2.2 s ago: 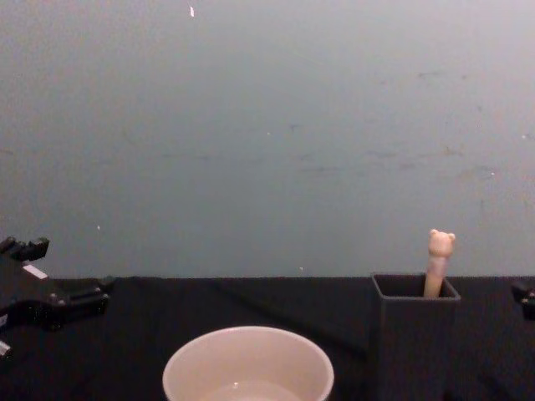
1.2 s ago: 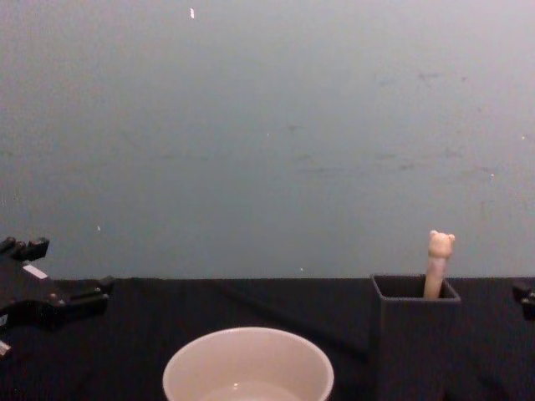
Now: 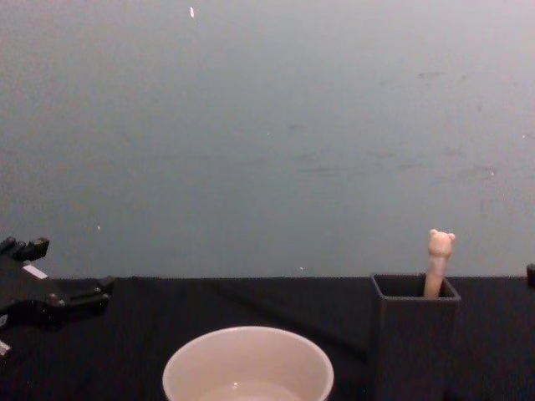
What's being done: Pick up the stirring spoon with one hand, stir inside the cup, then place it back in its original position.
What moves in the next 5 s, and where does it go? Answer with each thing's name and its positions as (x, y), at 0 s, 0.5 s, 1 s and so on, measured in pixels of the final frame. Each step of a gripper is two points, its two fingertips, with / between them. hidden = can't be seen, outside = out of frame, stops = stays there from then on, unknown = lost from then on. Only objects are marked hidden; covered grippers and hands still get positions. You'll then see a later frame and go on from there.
robot's right gripper: outside (487, 275)/outside (438, 261)/(494, 240) (411, 264)/(465, 245) (412, 259)/(465, 241) (411, 258)/(464, 242) (411, 260)/(463, 244) (411, 260)/(463, 244) (418, 256)/(454, 246) (433, 253)/(445, 250) (433, 253)/(445, 250)

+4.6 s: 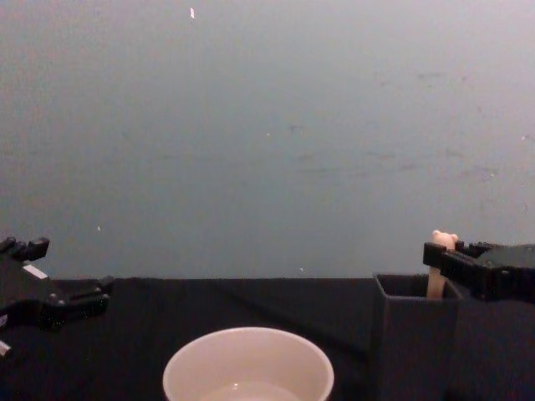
metal spoon with beige bear handle: (431, 321) (431, 321) (432, 278) (430, 229) (402, 173) (337, 197) (283, 263) (267, 323) (245, 344) (257, 326) (265, 317)
robot's right gripper: (433, 253)/(445, 250) (433, 253)/(445, 250) (439, 221)/(451, 218) (452, 152)/(463, 152) (426, 93)/(438, 94) (351, 117)/(363, 117) (286, 187)/(298, 183) (260, 252)/(272, 244) (229, 275)/(242, 266) (227, 252)/(240, 246) (265, 243)/(277, 236)

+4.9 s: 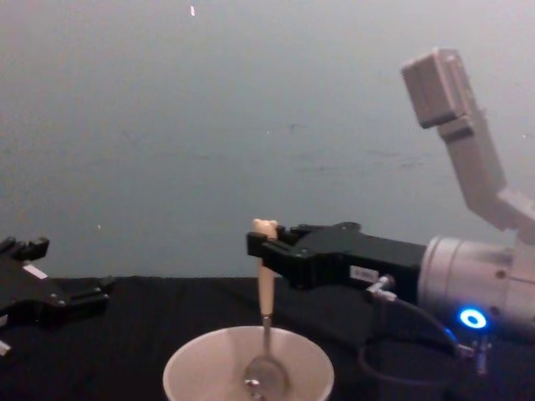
metal spoon with beige bear handle: (267, 312) (257, 338) (247, 363) (240, 328) (260, 320) (276, 340) (248, 357) (237, 344) (269, 326) (267, 333) (242, 347)
robot's right gripper: (256, 242)/(268, 236) (279, 261)/(291, 254) (239, 281)/(252, 272) (215, 251)/(228, 244) (257, 243)/(269, 236) (278, 269)/(290, 261) (235, 283)/(248, 274) (211, 263)/(224, 256) (256, 245)/(268, 239) (277, 258)/(289, 250) (231, 271)/(245, 263)

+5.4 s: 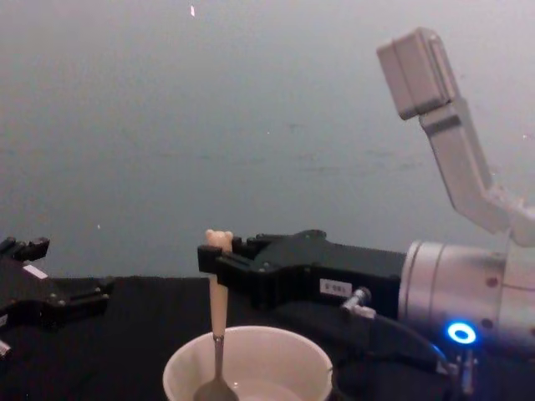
metal spoon with beige bear handle: (218, 331) (255, 309) (270, 294) (289, 266) (331, 224) (389, 191) (429, 192) (426, 234) (422, 275) (420, 310) (420, 318)
robot's right gripper: (209, 257)/(222, 250) (247, 238)/(260, 232) (266, 218)/(279, 213) (290, 189)/(304, 187) (345, 142)/(358, 143) (420, 106)/(433, 109) (456, 111)/(470, 113) (449, 157)/(462, 158) (433, 212)/(446, 212) (427, 243)/(440, 242) (425, 250)/(438, 249)

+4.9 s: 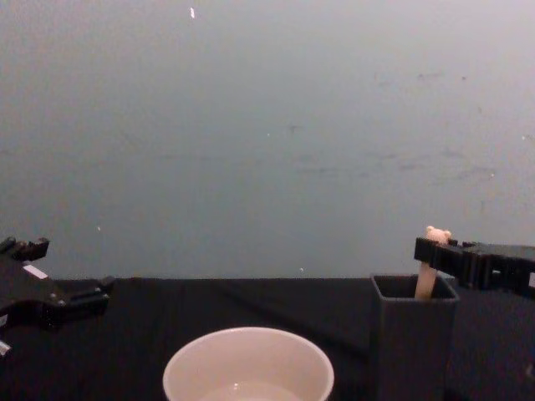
robot's right gripper: (425, 250)/(438, 249) (426, 250)/(439, 249) (419, 250)/(442, 248) (405, 251)/(454, 246) (404, 245)/(463, 236) (454, 145)/(533, 128) (490, 244)/outside (493, 294)/outside stops

